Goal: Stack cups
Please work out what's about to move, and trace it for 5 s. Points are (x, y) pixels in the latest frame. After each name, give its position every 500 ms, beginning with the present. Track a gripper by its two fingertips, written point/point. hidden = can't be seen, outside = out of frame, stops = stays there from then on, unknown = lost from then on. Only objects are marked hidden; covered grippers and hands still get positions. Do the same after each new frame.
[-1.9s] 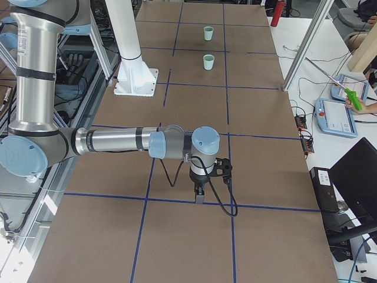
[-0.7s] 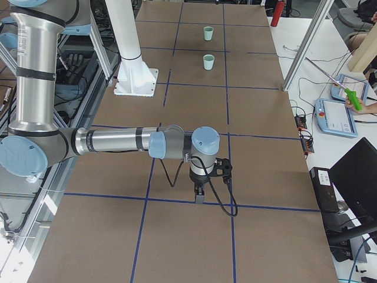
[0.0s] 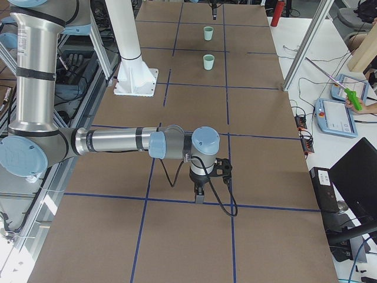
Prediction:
pale green cup: (208, 34) (208, 34) (208, 34) (208, 34) (208, 33) (209, 31) (214, 21) (217, 16) (215, 32) (213, 41) (211, 49)
right gripper: (214, 20)/(214, 18) (213, 25)/(213, 23) (211, 30)/(211, 27) (210, 30)/(210, 28) (209, 30)/(209, 29) (210, 28)/(210, 26) (214, 18)/(214, 16) (217, 12)/(217, 11) (215, 27)/(213, 26) (213, 36)/(212, 35) (211, 44)/(210, 43)

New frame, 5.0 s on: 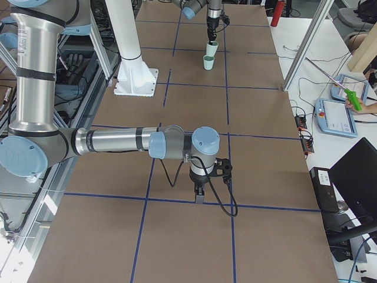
pale green cup: (211, 49) (210, 53) (209, 58) stops

